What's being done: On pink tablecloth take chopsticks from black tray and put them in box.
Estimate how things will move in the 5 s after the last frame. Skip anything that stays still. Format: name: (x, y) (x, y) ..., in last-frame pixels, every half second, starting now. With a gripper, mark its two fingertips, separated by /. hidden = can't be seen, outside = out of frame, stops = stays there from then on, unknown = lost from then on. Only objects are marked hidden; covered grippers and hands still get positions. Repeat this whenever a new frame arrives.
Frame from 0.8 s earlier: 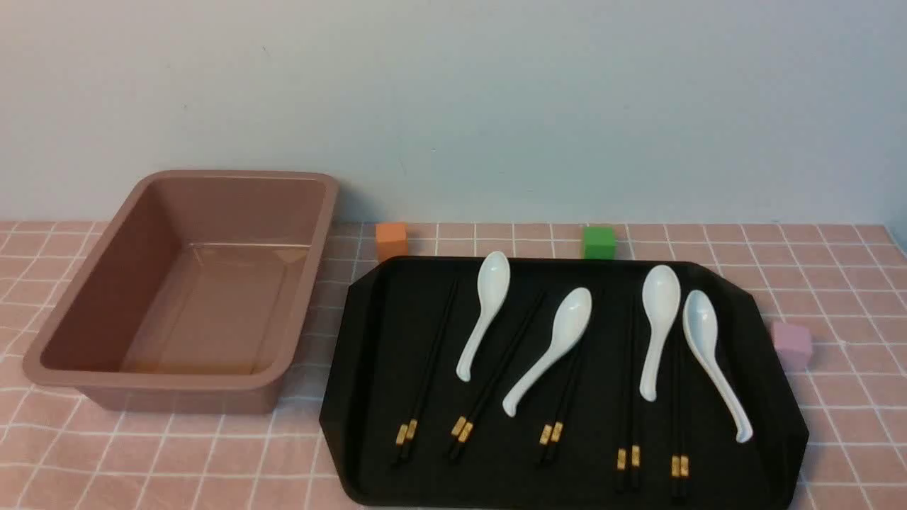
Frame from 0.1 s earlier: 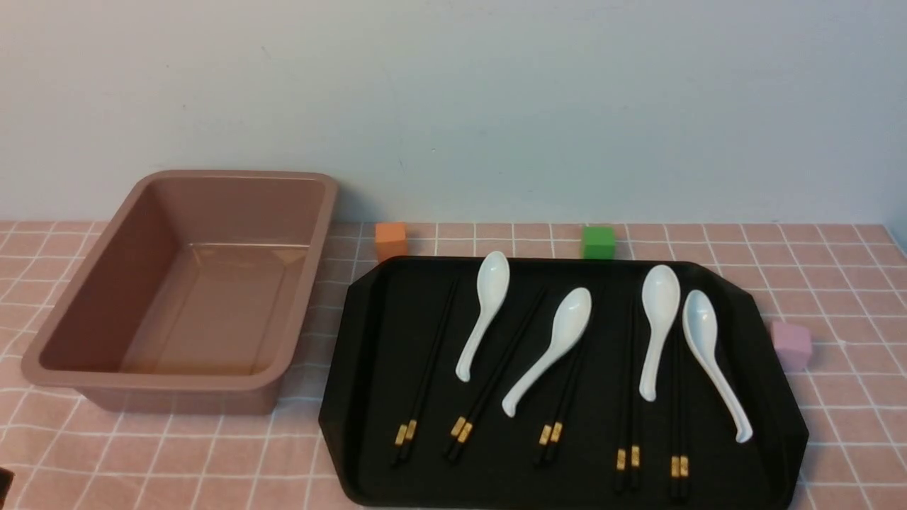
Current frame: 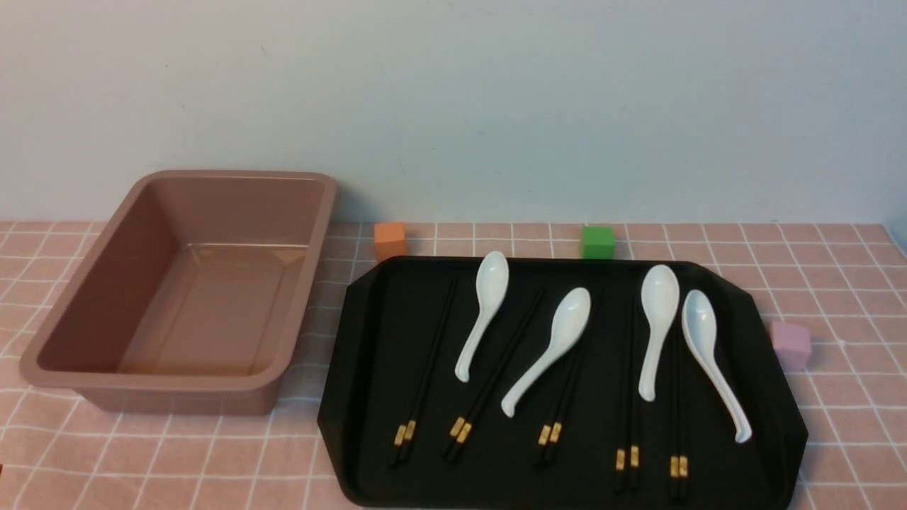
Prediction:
black chopstick with gold band: (424, 373) (424, 373) (424, 373) (424, 373) (424, 373) (424, 373) (423, 373) (410, 327) (296, 269) (232, 280) (217, 307)
black chopstick with gold band: (431, 371) (431, 371) (431, 371) (431, 371) (431, 371) (431, 371) (429, 371) (417, 324) (305, 266) (242, 280) (245, 309)
robot's left gripper: outside (109, 443)/(109, 443) (371, 423)/(371, 423) (396, 405)/(414, 410) (386, 412)/(426, 423) (399, 416)/(437, 427) (402, 416)/(428, 421) (385, 407)/(399, 410) (278, 289)/(295, 289) (202, 316)/(218, 315) (166, 269)/(219, 262)

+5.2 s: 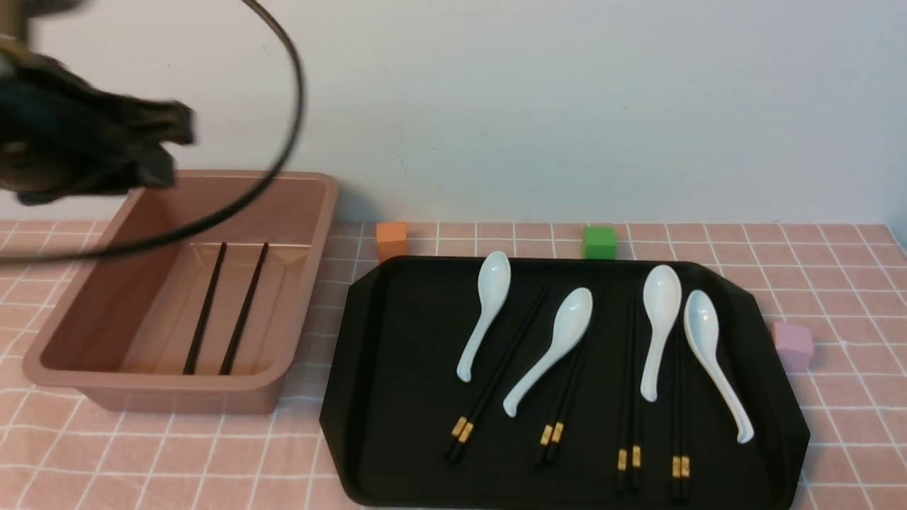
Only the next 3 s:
robot's left gripper: (127, 176)/(165, 167) outside outside outside outside stops

